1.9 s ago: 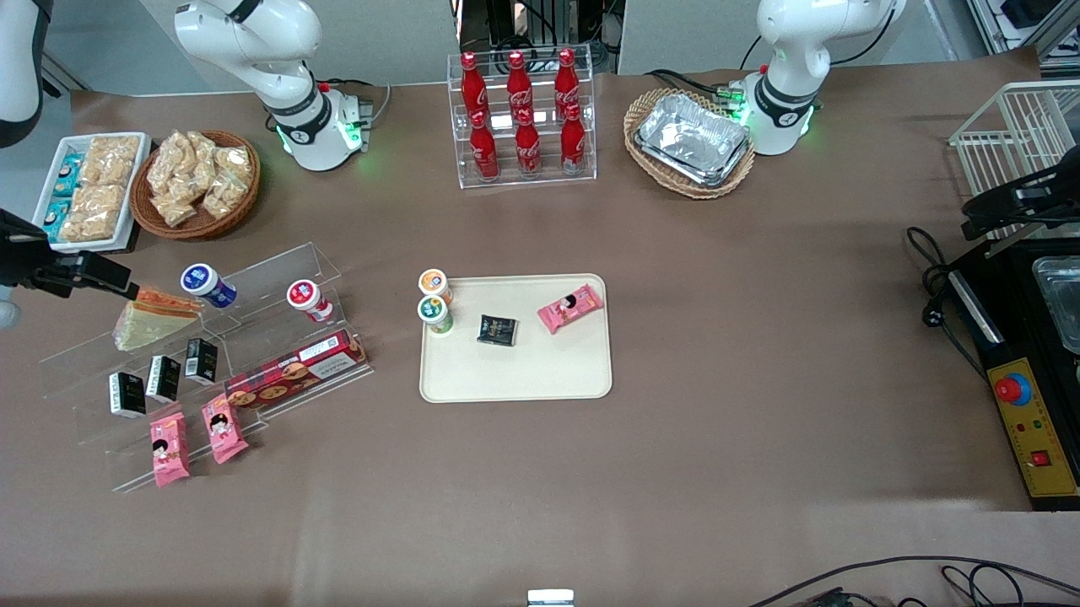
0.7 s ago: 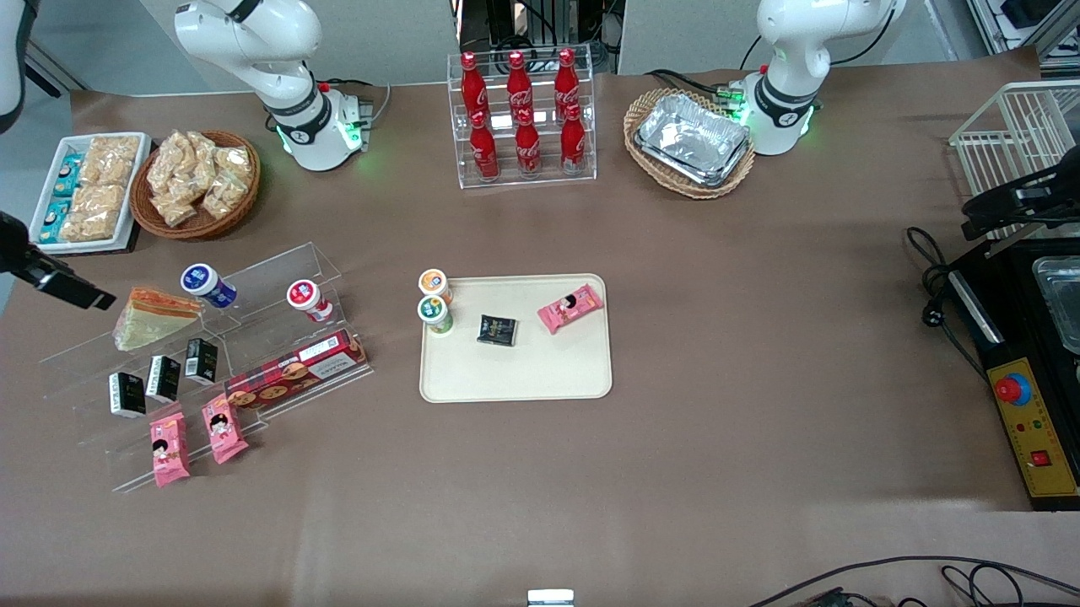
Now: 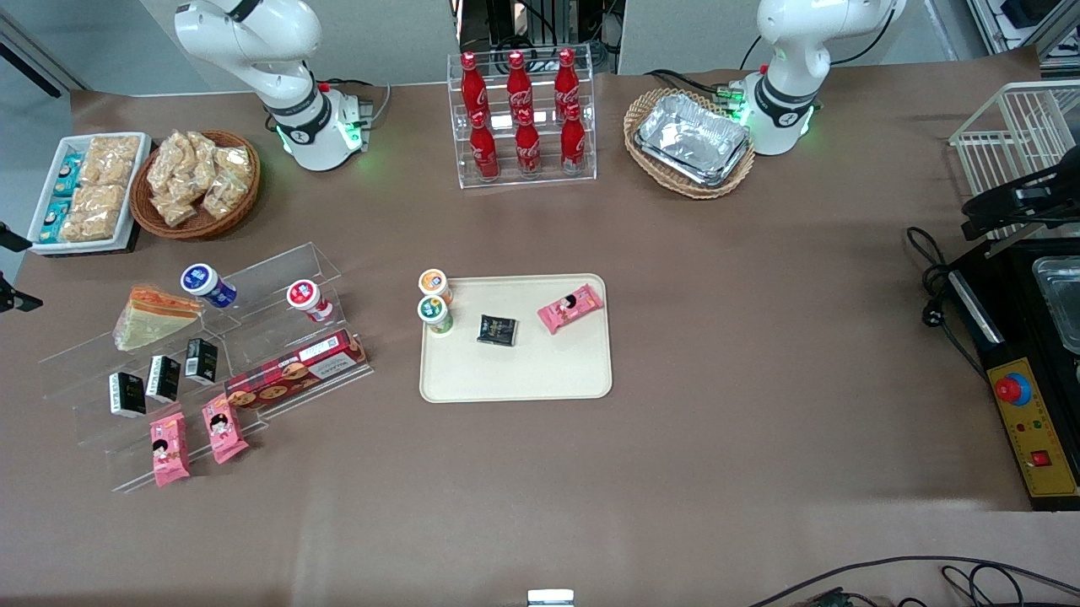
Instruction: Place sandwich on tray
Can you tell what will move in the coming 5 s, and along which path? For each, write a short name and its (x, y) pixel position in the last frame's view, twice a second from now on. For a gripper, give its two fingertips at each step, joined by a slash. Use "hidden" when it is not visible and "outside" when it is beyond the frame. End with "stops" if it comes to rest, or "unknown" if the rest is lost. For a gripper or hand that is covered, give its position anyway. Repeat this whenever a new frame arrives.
wrapped triangular sandwich: (154, 317) (154, 317) (154, 317) (154, 317) (154, 317) (154, 317) (145, 316) (108, 304) (197, 325) (286, 345) (370, 365)
gripper: (30, 251)/(39, 305) (50, 257)/(58, 312) (90, 283)/(93, 333) (116, 291)/(116, 340) (141, 283)/(141, 330) (150, 291)/(149, 331) (149, 306)/(148, 326) (83, 283)/(83, 298) (112, 279)/(111, 292) (263, 327)/(260, 341) (389, 359)/(387, 371)

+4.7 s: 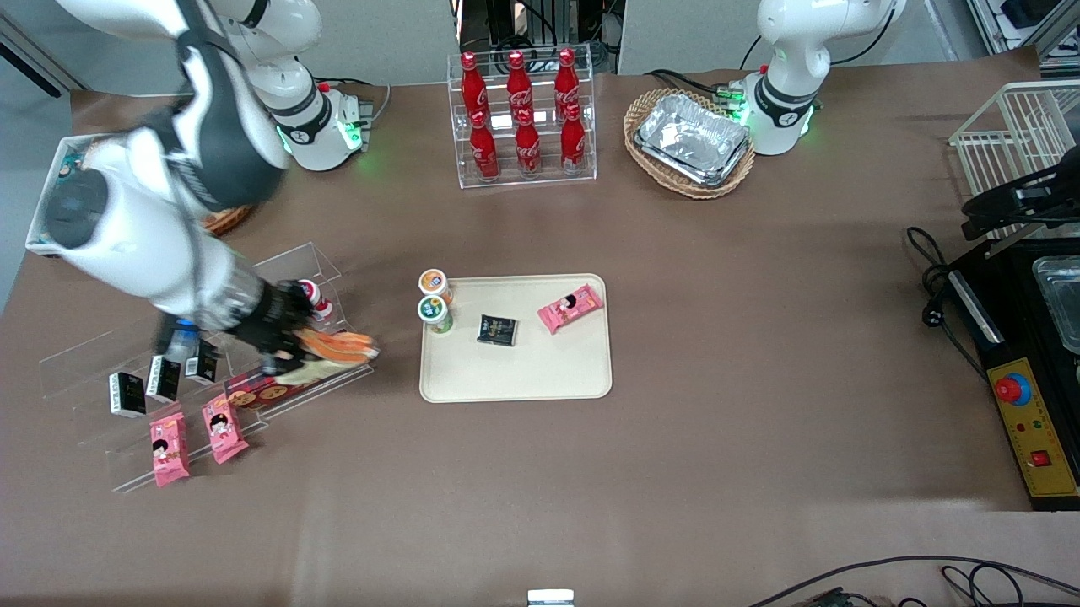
wrapped triangular sandwich: (324, 354) (404, 373) (484, 391) (508, 384) (518, 373) (508, 377) (502, 379) stops
gripper: (320, 345)/(318, 358) (435, 371)/(432, 383) (493, 384)/(491, 395) (514, 379)/(511, 389) (525, 369)/(523, 379) (518, 370)/(516, 381) (504, 365)/(499, 395) (496, 347)/(489, 393) (462, 342)/(458, 393) (349, 321)/(365, 373) (184, 299)/(217, 341)

